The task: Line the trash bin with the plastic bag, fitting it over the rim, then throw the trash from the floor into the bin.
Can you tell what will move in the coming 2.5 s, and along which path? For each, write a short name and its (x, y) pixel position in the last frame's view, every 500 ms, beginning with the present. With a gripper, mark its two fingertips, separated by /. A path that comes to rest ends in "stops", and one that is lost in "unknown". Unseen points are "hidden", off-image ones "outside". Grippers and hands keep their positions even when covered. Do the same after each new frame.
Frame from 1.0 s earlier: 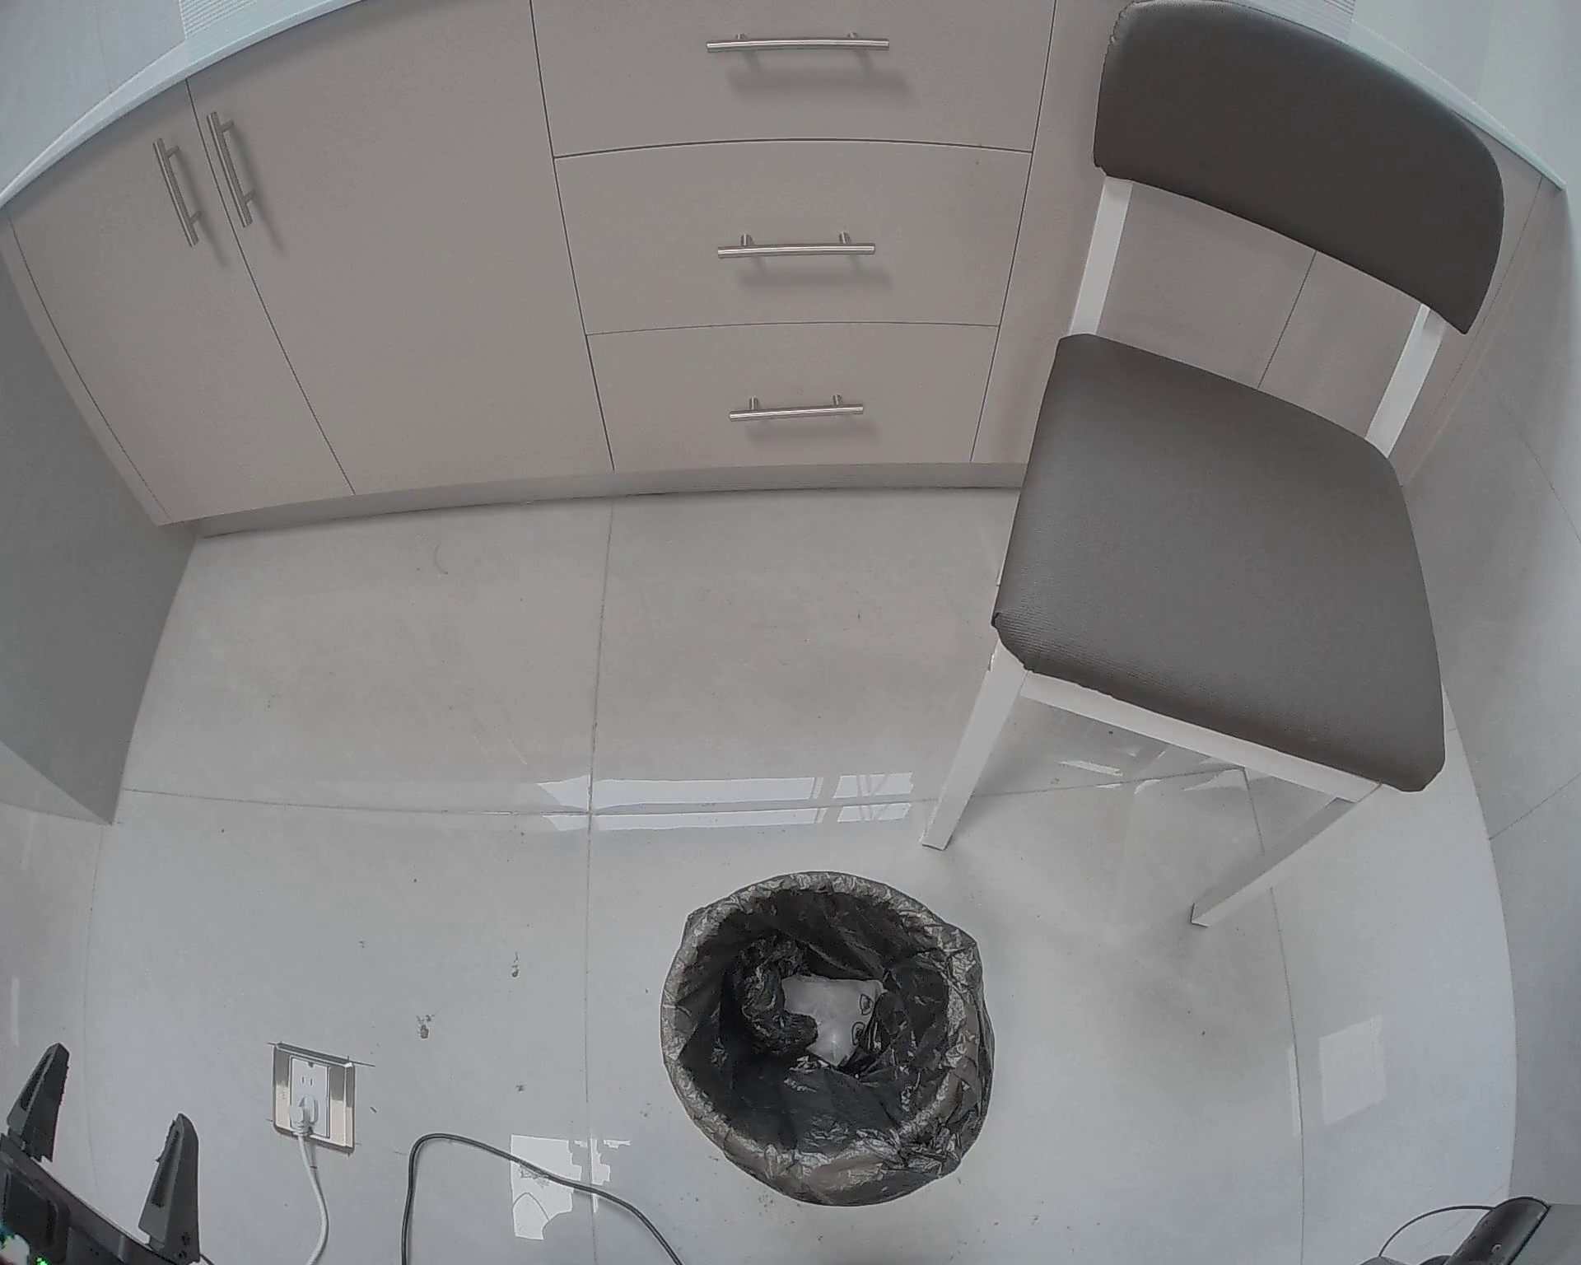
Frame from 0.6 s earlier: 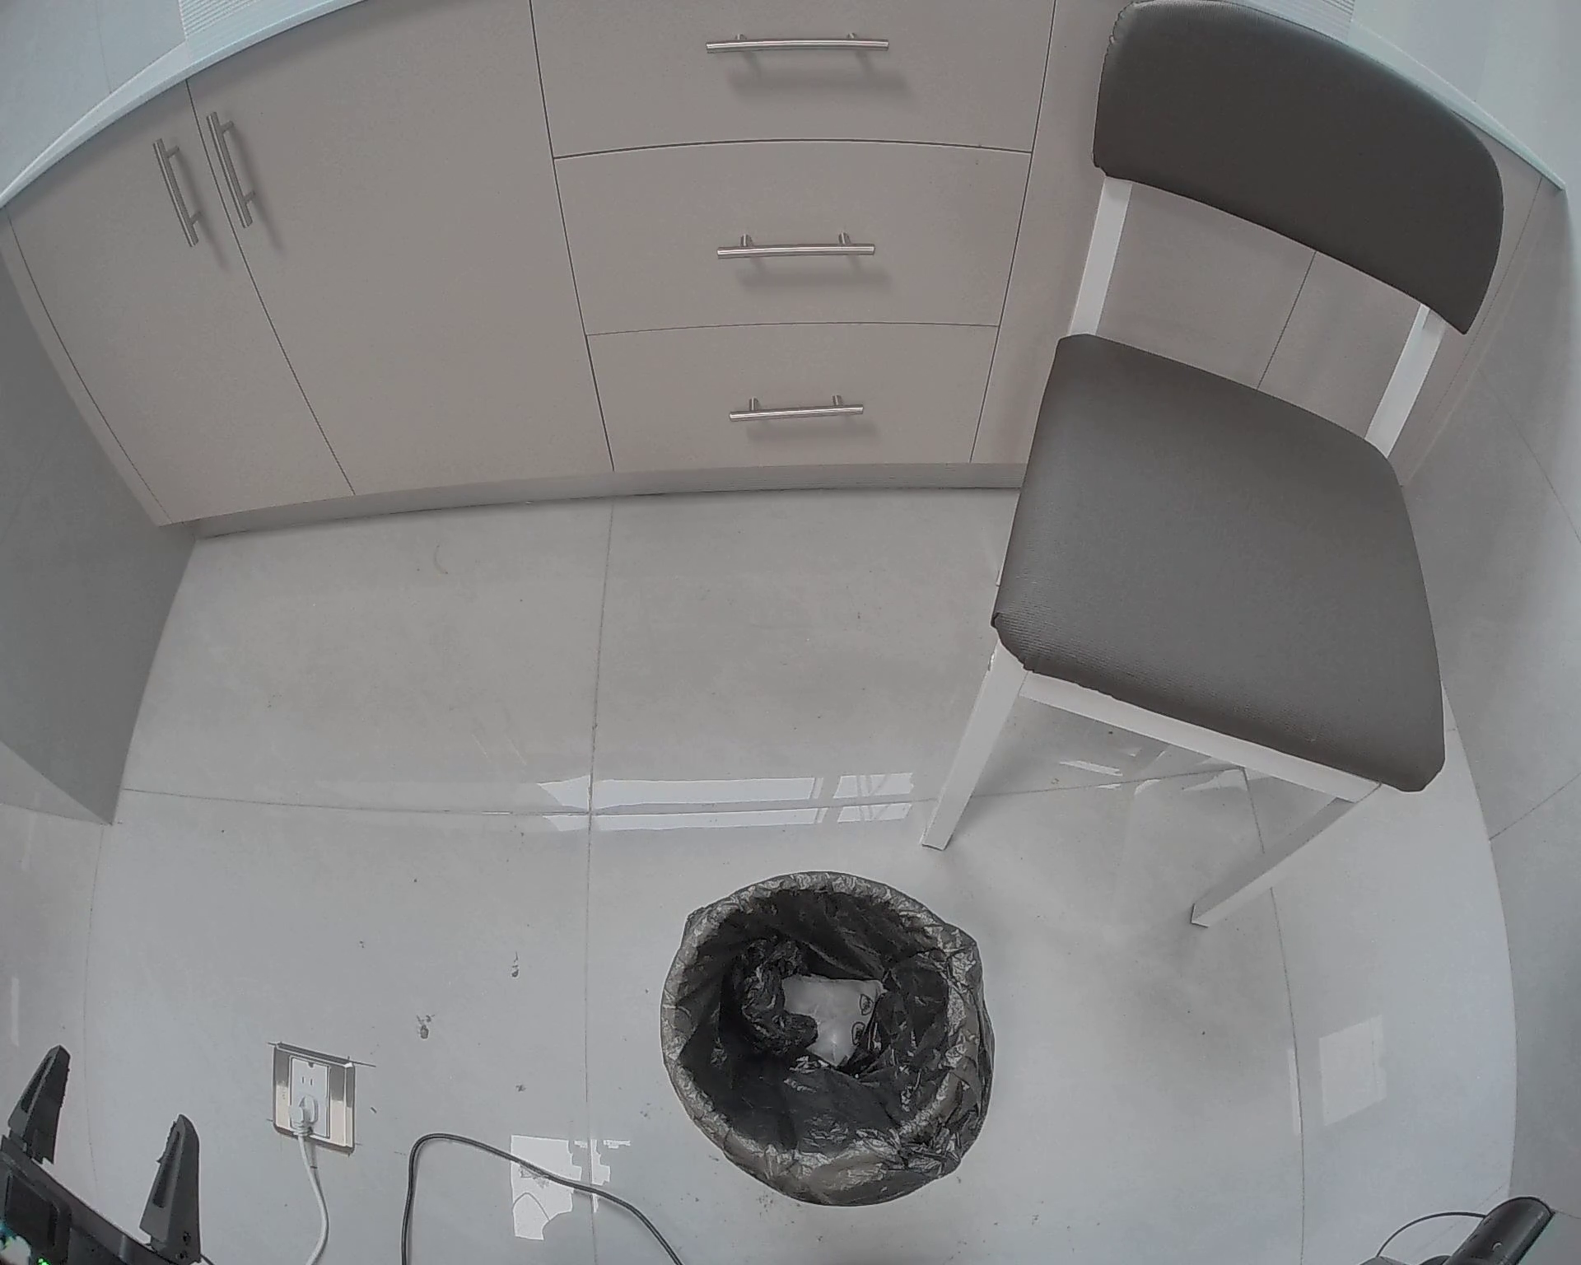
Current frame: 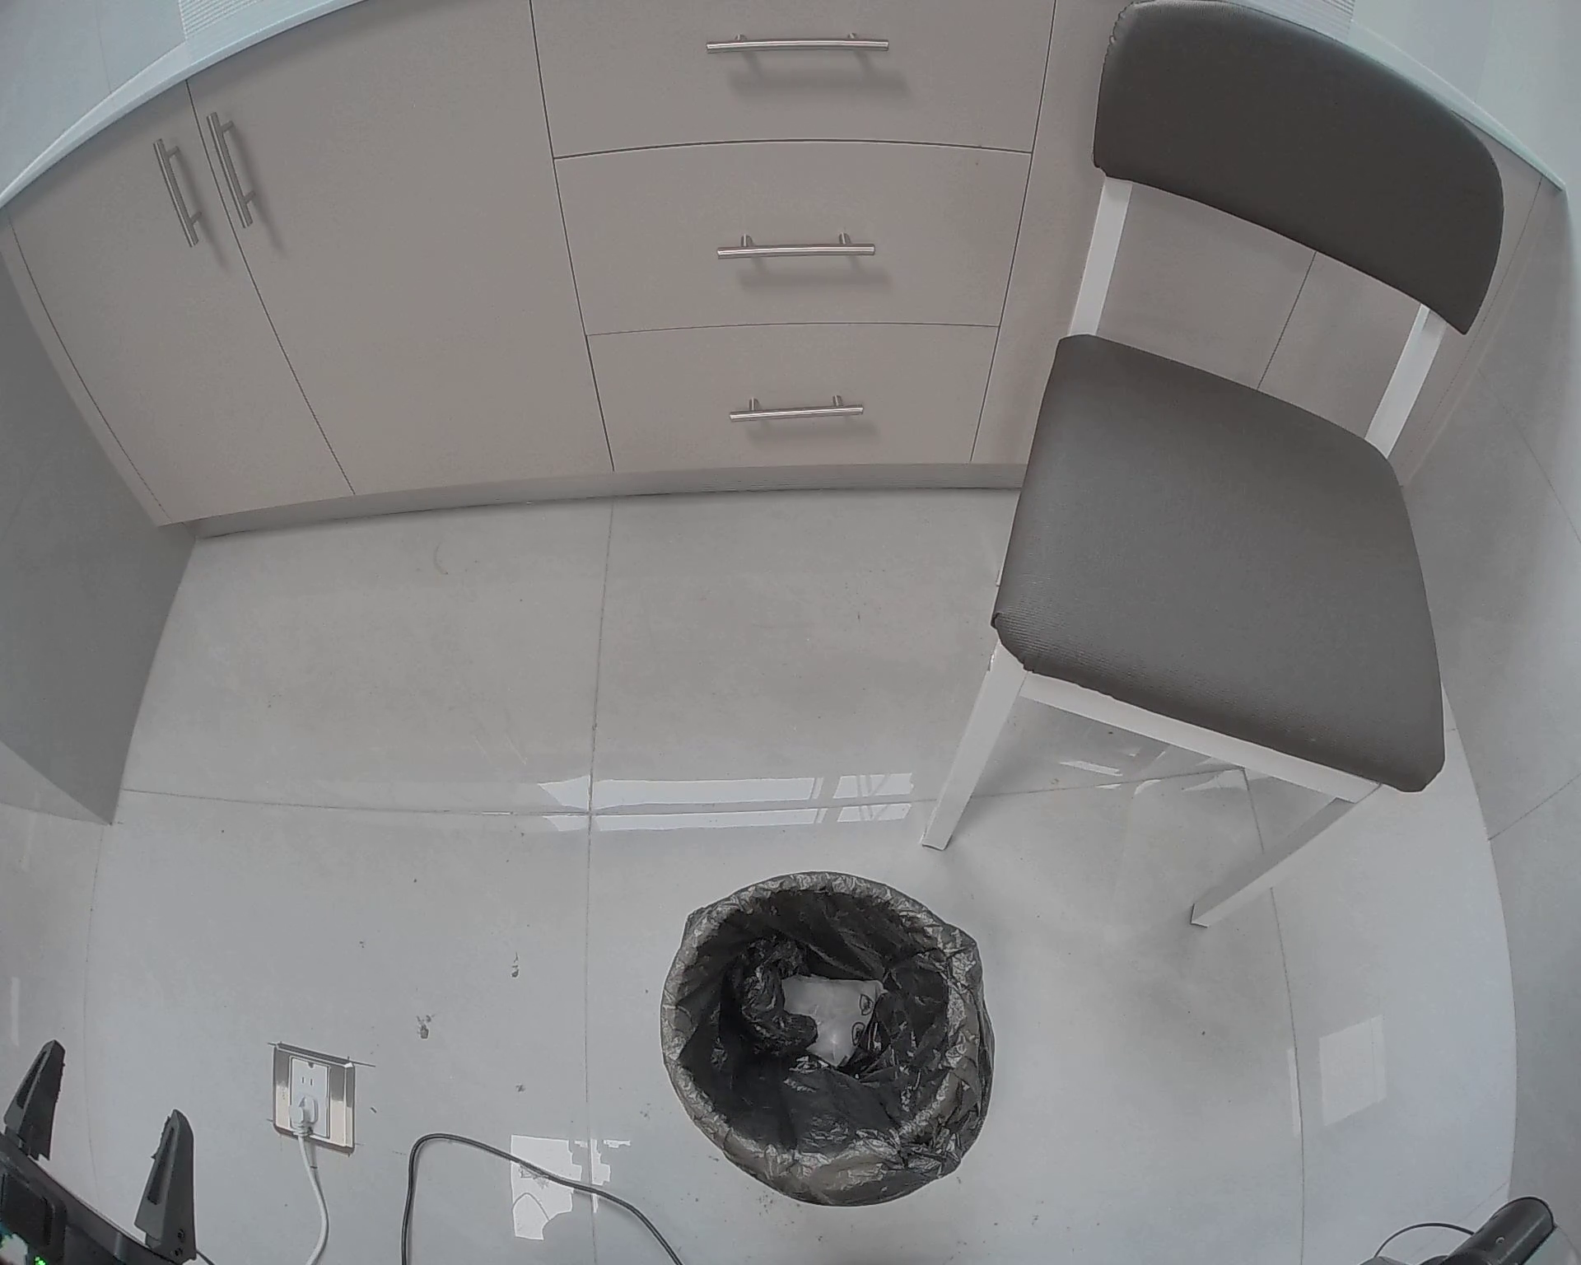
robot's right gripper: outside outside outside (1565, 1010)/(1569, 1009) (1535, 1031)/(1540, 1028) (1524, 1042)/(1528, 1039)

